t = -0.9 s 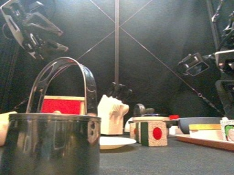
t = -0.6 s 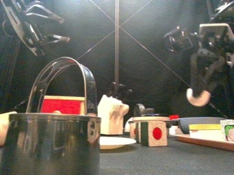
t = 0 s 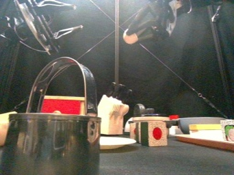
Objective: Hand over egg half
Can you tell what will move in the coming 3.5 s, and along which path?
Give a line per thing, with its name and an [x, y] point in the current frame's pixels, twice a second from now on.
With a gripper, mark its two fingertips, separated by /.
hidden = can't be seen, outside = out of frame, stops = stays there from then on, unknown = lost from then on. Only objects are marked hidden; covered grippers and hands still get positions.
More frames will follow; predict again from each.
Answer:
toy egg half: [131, 37] [108, 16] [94, 5] [91, 4] stops
left gripper: [76, 7]/[82, 27] [86, 9]/[92, 28] [86, 0]/[94, 15] [85, 0]/[93, 14] stops
right gripper: [127, 34]/[133, 40] [104, 12]/[109, 20] [90, 0]/[96, 9] [87, 0]/[93, 9] stops

